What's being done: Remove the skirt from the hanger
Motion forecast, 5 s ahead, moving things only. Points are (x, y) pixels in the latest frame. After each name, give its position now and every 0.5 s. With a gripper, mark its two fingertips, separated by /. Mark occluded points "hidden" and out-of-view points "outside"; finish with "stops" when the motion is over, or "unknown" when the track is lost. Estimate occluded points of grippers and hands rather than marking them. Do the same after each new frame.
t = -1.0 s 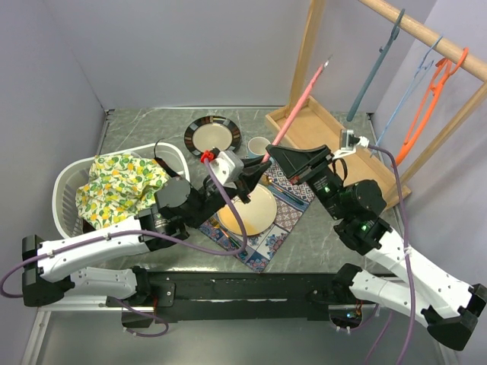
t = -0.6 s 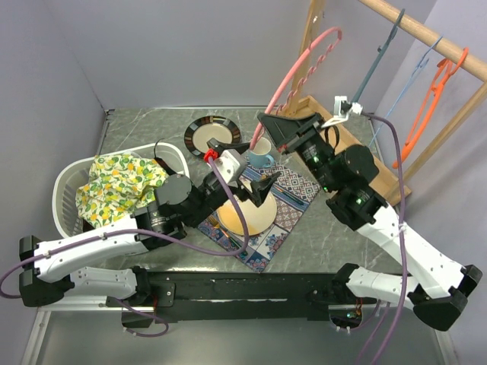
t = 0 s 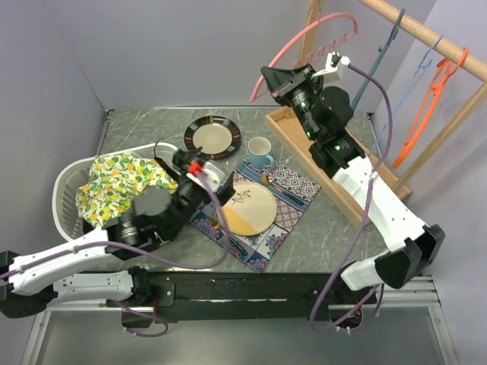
pink hanger: (306, 52) (312, 45) (317, 41) (321, 36) (330, 39) (335, 46) (354, 60) (373, 76) (379, 81) (377, 75) (377, 74)
dark grey-blue hanger: (377, 65) (377, 65) (377, 63) (378, 61) (380, 60) (380, 59) (385, 64) (390, 73) stops
light blue wire hanger: (405, 96) (405, 96) (406, 92) (406, 92) (406, 90) (406, 92) (406, 88) (407, 86) (407, 87) (403, 88) (400, 90)
robot's left gripper: (204, 149)/(234, 171) (196, 160)/(223, 180) (179, 155)/(211, 174) (179, 155)/(211, 174) (179, 155)/(211, 174) (179, 155)/(211, 173) (170, 156)/(202, 169) (184, 164)/(213, 176) (188, 166)/(217, 178) (183, 165)/(213, 177) (185, 163)/(215, 172)
robot's right gripper: (266, 67)/(266, 67) (280, 52)/(280, 52) (288, 44)/(288, 44) (291, 39)/(291, 39) (302, 38)/(302, 38) (290, 47)/(296, 63) (300, 84)/(319, 95) (319, 113)/(341, 124) (309, 98)/(333, 110) (308, 73)/(333, 86) (319, 104)/(343, 116)

